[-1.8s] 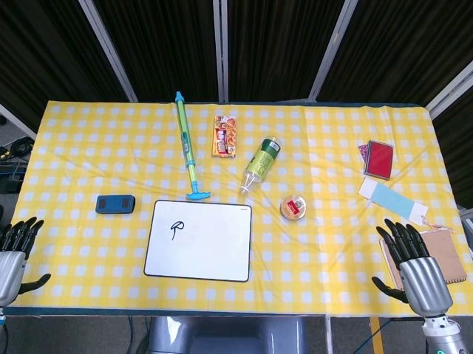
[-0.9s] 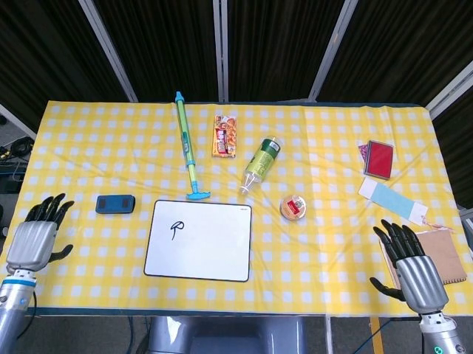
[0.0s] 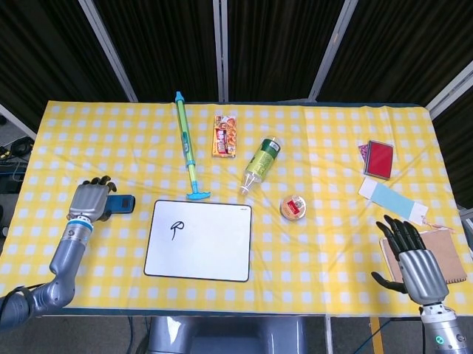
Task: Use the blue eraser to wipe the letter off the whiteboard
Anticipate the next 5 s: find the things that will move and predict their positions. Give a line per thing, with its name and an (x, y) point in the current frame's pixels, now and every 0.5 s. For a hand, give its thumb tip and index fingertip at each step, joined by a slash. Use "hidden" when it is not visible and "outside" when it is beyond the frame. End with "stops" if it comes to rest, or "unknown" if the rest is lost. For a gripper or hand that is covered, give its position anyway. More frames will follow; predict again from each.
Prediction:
blue eraser: (115, 204) (115, 204) (115, 204) (117, 201) (122, 193) (163, 204) (185, 222) (187, 227) (179, 223) (202, 240) (184, 235)
left robot hand: (109, 215)/(115, 189) (116, 215)/(122, 190) (120, 215)/(126, 190) (122, 212)/(127, 187) (129, 205)/(132, 181) (168, 217)/(174, 194) (189, 234)/(196, 212) (190, 239)/(198, 217) (183, 234)/(191, 213) (205, 251)/(214, 230) (188, 246)/(196, 225)

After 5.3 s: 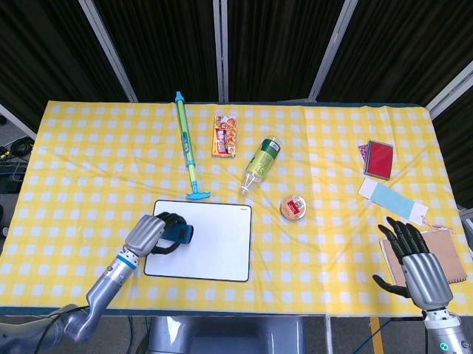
blue eraser: (174, 232) (177, 220) (197, 222) (191, 221) (180, 219) (189, 216) (201, 222) (189, 218) (184, 209) (168, 208) (136, 218)
left robot hand: (178, 243)/(186, 222) (183, 231)/(189, 210) (203, 233)/(209, 212) (197, 232)/(203, 212) (186, 230)/(191, 209) (195, 227)/(200, 207) (207, 233)/(213, 213) (196, 229)/(201, 208) (192, 220)/(196, 199) (175, 219)/(179, 198) (141, 229)/(145, 203)

